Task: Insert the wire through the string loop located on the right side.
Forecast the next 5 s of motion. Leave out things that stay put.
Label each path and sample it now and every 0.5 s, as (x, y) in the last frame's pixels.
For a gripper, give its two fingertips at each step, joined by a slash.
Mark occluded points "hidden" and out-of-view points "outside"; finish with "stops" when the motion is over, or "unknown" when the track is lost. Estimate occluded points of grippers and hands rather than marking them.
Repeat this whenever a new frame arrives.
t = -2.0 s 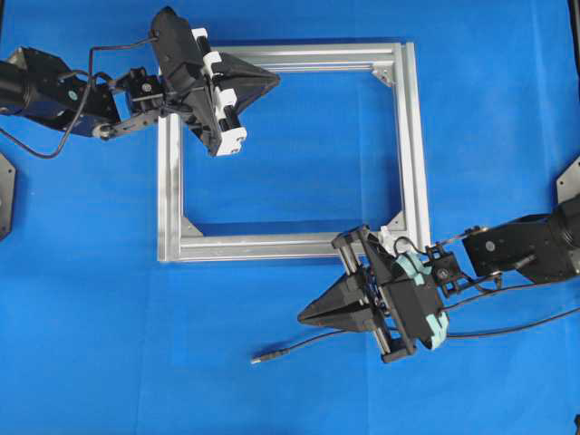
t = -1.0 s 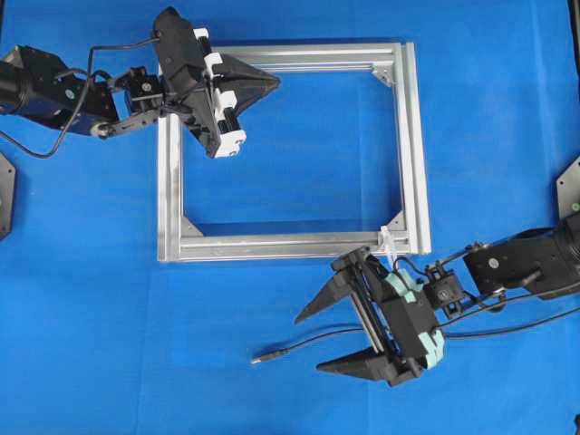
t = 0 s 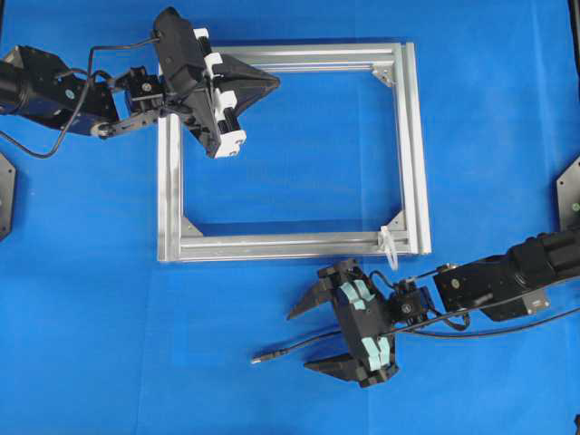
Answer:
black wire with plug: (415, 334) (415, 333) (414, 333) (414, 333) (415, 333) (415, 333) (415, 333) (428, 324) (460, 304) (491, 284) (495, 270)
robot's right gripper: (295, 373)/(280, 317) (286, 347)/(286, 344) (287, 347)/(286, 345) (292, 349)/(291, 348) (293, 350)/(293, 349) (294, 350)/(293, 349) (294, 350)/(293, 349) (302, 346)/(302, 345) (389, 324)/(388, 322) (453, 297)/(453, 295) (451, 271)/(450, 269)

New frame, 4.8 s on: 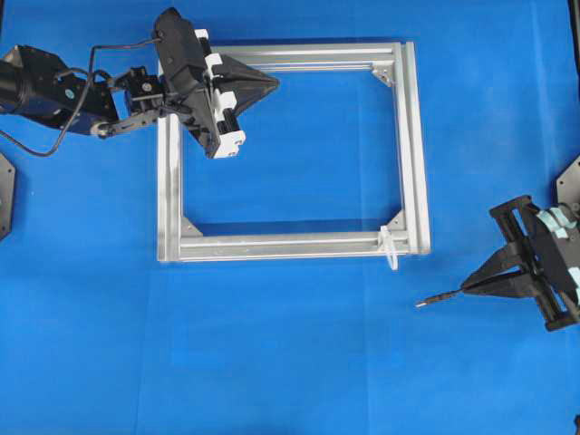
black wire with plug: (497, 280) (494, 261) (491, 241) (486, 233) (480, 236) (475, 239) (470, 241) (466, 243) stops
robot's left gripper: (270, 85)/(272, 88) (270, 85)/(271, 89) (270, 85)/(272, 88) (270, 85)/(271, 89) (270, 85)/(272, 89) (270, 85)/(271, 88) (270, 85)/(272, 89) (275, 101)/(276, 105) (280, 236)/(280, 240) (288, 259)/(287, 263) (365, 244)/(365, 249)
robot's right gripper: (458, 293)/(457, 292) (443, 242)/(443, 240) (442, 239)/(442, 237) (441, 239)/(441, 237) (441, 238)/(440, 237) (419, 240)/(418, 239) (391, 244)/(390, 243) stops

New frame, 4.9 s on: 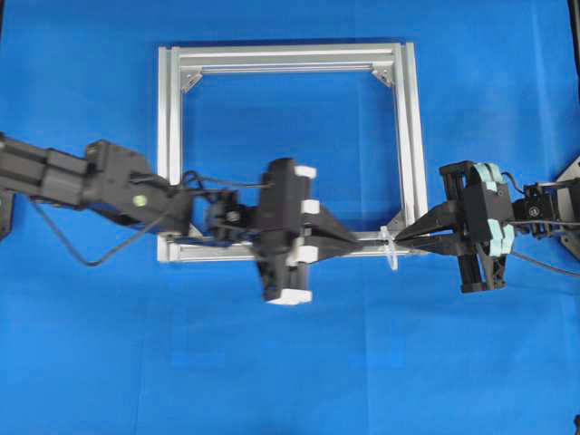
black wire with plug: (466, 243) (466, 243) (466, 243) (466, 243) (466, 243) (466, 243) (466, 243) (466, 243) (452, 247) (423, 260) (388, 263)
robot's left gripper: (357, 246)/(357, 250) (377, 236)/(377, 253) (372, 215)/(371, 277) (365, 220)/(364, 279) (365, 221)/(364, 279) (368, 242)/(368, 251) (368, 242)/(368, 251) (369, 242)/(369, 252) (348, 241)/(348, 250) (282, 245)/(281, 254) (204, 237)/(203, 246)
robot's right gripper: (390, 244)/(390, 243) (390, 244)/(390, 242) (390, 244)/(390, 242) (390, 244)/(390, 242) (390, 244)/(390, 242) (390, 244)/(390, 243) (390, 245)/(390, 243) (393, 261)/(390, 228) (396, 275)/(390, 215) stops

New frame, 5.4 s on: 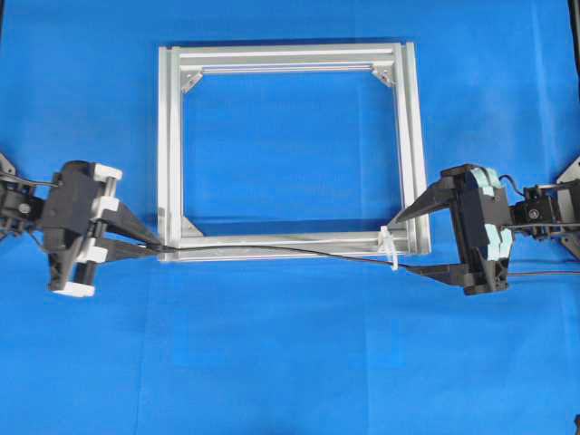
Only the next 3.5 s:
black wire with plug: (361, 259) (349, 256) (357, 247) (364, 247) stops
robot's left gripper: (149, 243)/(147, 252) (127, 240)/(124, 249) (129, 219)/(117, 270) (129, 218)/(116, 272) (125, 206)/(109, 266) (125, 201)/(110, 260) stops
robot's right gripper: (398, 278)/(390, 217) (399, 278)/(392, 217) (402, 277)/(394, 216) (403, 278)/(395, 215) (415, 275)/(404, 206) stops

